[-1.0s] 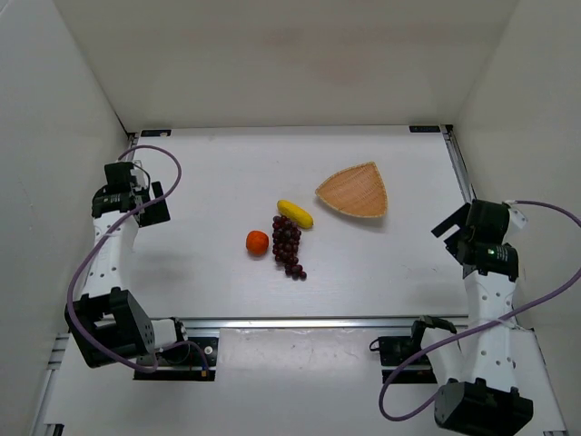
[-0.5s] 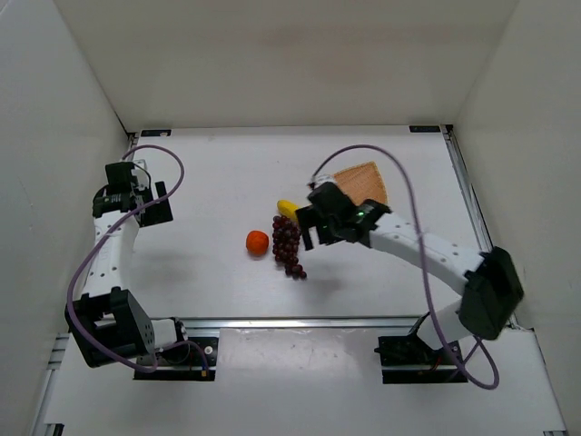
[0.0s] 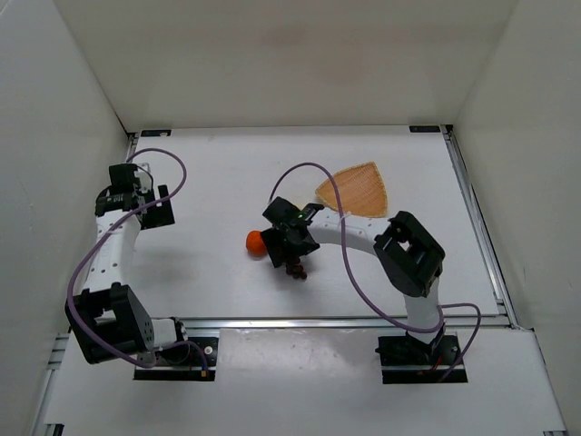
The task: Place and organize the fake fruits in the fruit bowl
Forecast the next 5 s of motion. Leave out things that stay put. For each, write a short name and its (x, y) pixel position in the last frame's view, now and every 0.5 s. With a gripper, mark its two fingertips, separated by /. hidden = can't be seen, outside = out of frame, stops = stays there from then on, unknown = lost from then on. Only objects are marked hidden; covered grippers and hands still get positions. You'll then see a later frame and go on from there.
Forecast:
dark purple grape bunch: (288, 246) (290, 244) (335, 194) (357, 178) (360, 190) stops
round orange fruit: (257, 243) (257, 243) (257, 243) (257, 243) (257, 243) (260, 234) hidden (334, 187) (335, 184) hidden hidden
small yellow banana: (295, 213) hidden (295, 213) (295, 213) (295, 213) (295, 213) (295, 213) (295, 213) (295, 213) (296, 213) (318, 205)
robot's left gripper: (137, 227)/(168, 221) (145, 225)/(176, 222) (198, 216)/(226, 226) (250, 227)/(270, 245) (249, 239)/(265, 254) (258, 221)/(274, 236) (320, 172)/(336, 186) (329, 180)/(348, 198) (258, 128)/(287, 140) (187, 161)/(218, 166) (183, 162)/(214, 166)
robot's right gripper: (278, 264)/(303, 253) (288, 256)/(295, 253) (330, 179)/(338, 178) (348, 193)/(372, 193) (357, 177)/(386, 180) (363, 183)/(393, 188) (393, 188)/(421, 201) (395, 191)/(423, 203) (321, 205)/(349, 196) (287, 217)/(303, 209) (313, 182)/(327, 180)

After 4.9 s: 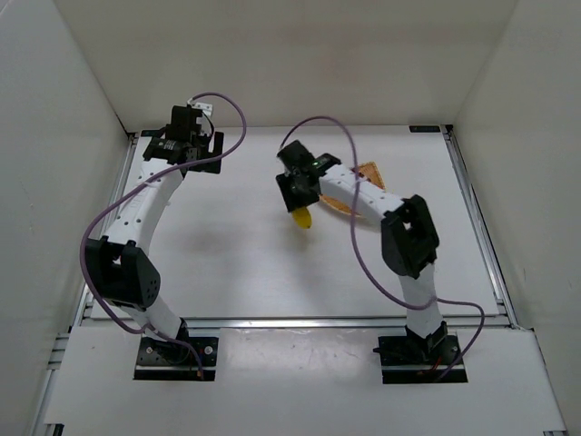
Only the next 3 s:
small yellow banana: (299, 211) (380, 186) (380, 188) stops
robot's left gripper: (182, 161)/(213, 165) (184, 164)/(215, 168) (184, 165)/(215, 169) (186, 168)/(216, 172) (180, 170)/(211, 174) (174, 178)/(205, 182) unknown
robot's right gripper: (291, 209)/(304, 205) (375, 178)/(389, 181) (374, 189)/(390, 191) (370, 180)/(394, 183) (429, 190)/(456, 208) (434, 230)/(458, 253) unknown

